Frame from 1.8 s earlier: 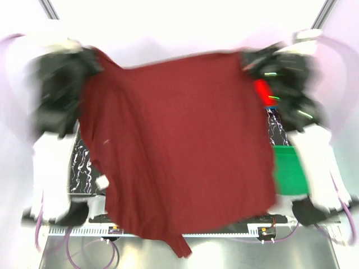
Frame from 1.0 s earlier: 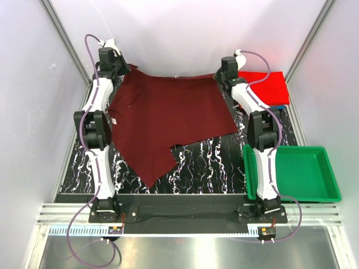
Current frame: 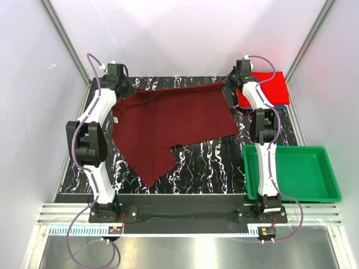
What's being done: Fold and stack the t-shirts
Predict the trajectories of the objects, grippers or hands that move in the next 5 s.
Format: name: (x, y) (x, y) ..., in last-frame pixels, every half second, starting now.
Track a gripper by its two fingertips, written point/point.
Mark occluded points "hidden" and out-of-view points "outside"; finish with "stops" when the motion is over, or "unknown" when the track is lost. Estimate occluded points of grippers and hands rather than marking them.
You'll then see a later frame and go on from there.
dark red t-shirt: (166, 124) (166, 126) (167, 126) (167, 126) (167, 126) (167, 126) (167, 126) (166, 129) (163, 132) stops
left gripper: (135, 89)/(132, 92) (139, 107)/(137, 109) (141, 119)/(139, 121) (140, 123)/(138, 125) (140, 123)/(137, 125) (140, 120)/(136, 122) (134, 127)/(124, 135) (125, 132)/(112, 141) (118, 112)/(106, 121) (148, 93)/(138, 96) (159, 103)/(149, 104)
right gripper: (224, 81)/(225, 83) (225, 88)/(226, 90) (225, 92)/(226, 94) (225, 96)/(227, 98) (225, 98)/(227, 100) (225, 95)/(227, 98) (224, 102)/(227, 106) (223, 118)/(228, 123) (218, 134)/(226, 139) (205, 125)/(214, 130) (200, 116)/(209, 121)

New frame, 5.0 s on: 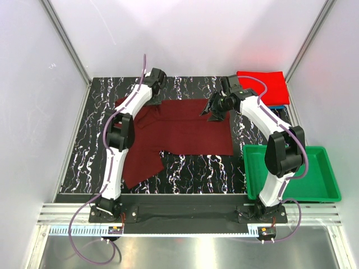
left gripper: (160, 104)/(150, 105) (159, 103)/(150, 104) (157, 103)/(149, 104) (139, 98)/(128, 103) (134, 109)/(122, 115) (131, 116)/(119, 122) (125, 109)/(115, 115) (119, 102)/(110, 107) (121, 106)/(113, 111) (119, 109)/(117, 111) (118, 109)/(116, 111)
right gripper: (200, 115)/(209, 120) (200, 115)/(209, 120) (200, 113)/(209, 118) (200, 113)/(209, 118) (200, 114)/(209, 119) (200, 117)/(209, 122) (198, 120)/(207, 124) (197, 123)/(205, 127) (196, 123)/(205, 126) (195, 123)/(204, 126) (185, 117)/(193, 121)

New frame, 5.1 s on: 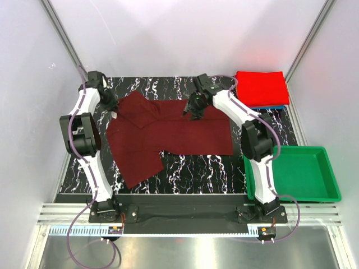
left gripper: (118, 109)/(116, 111) (119, 116)/(117, 118) (122, 116)/(119, 118) (121, 114)/(119, 116) (121, 113)/(119, 116) (121, 113)/(119, 115) (121, 111)/(118, 113) (118, 109)/(116, 111) stops
right gripper: (182, 115)/(191, 120) (158, 119)/(165, 124) (146, 120)/(152, 125) (141, 122)/(147, 127) (142, 123)/(148, 128) (143, 124)/(147, 128) (144, 124)/(146, 127) (144, 121)/(146, 123) (144, 120)/(146, 122) (144, 118)/(146, 120) (149, 117)/(151, 119)

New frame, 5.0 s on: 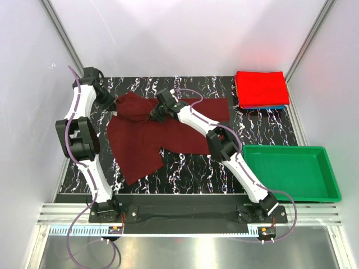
left gripper: (117, 109)/(114, 112) (116, 122)/(114, 124) (118, 135)/(116, 137) (119, 141)/(117, 143) (120, 141)/(118, 143) (120, 141)/(118, 143) (121, 141)/(118, 143) (120, 137)/(118, 139) (117, 133)/(115, 135) (119, 144)/(116, 147) (125, 144)/(115, 152)
right gripper: (149, 117)/(151, 119) (151, 115)/(154, 117) (155, 123)/(157, 125) (153, 127)/(155, 128) (152, 129)/(154, 131) (151, 132)/(153, 134) (150, 135)/(153, 137) (149, 133)/(151, 134) (148, 130)/(150, 131) (154, 134)/(156, 135) (155, 134)/(161, 136)

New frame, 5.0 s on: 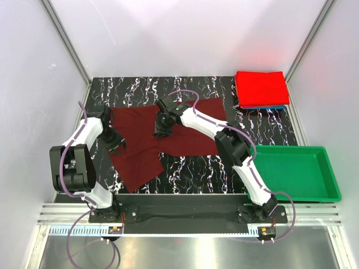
left gripper: (126, 147)/(116, 155) (113, 111)/(105, 118) (111, 106)/(106, 110) (111, 107)/(109, 110) (108, 103)/(105, 106) (110, 104)/(102, 112) (122, 124)/(111, 131) (124, 139)/(115, 146) (120, 140)/(111, 146) (125, 158)/(114, 166) (127, 177)/(118, 186)
right gripper: (153, 136)/(159, 137) (183, 115)/(188, 117) (196, 109)/(201, 110) (204, 108)/(207, 110) (207, 107)/(210, 109) (206, 107)/(212, 110) (211, 113)/(217, 116) (213, 120)/(219, 123) (214, 121)/(222, 125) (213, 125)/(223, 130) (214, 129)/(224, 135)

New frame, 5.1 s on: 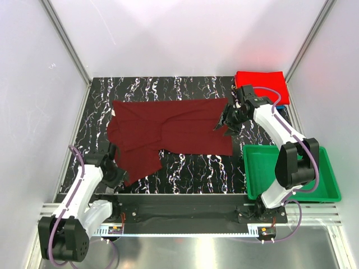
dark red t-shirt: (163, 133) (163, 133) (163, 133) (163, 133) (165, 131) (166, 131) (166, 131) (166, 130) (169, 128) (169, 124) (169, 122)
left gripper: (128, 180)/(119, 189) (128, 182)/(122, 188) (127, 183)/(124, 186) (126, 178)/(123, 181) (122, 167)/(119, 170) (120, 163)/(117, 165) (119, 160)/(117, 162) (119, 159)/(116, 161) (116, 146)/(114, 148) (113, 127)/(110, 129) (116, 118)/(113, 120)
right gripper: (214, 130)/(224, 136) (214, 129)/(224, 135) (216, 130)/(226, 136) (222, 143)/(232, 148) (227, 147)/(235, 153) (227, 148)/(234, 155) (226, 150)/(231, 155) (228, 151)/(231, 153) (229, 140)/(231, 143) (226, 129)/(228, 131) (226, 118)/(229, 119)

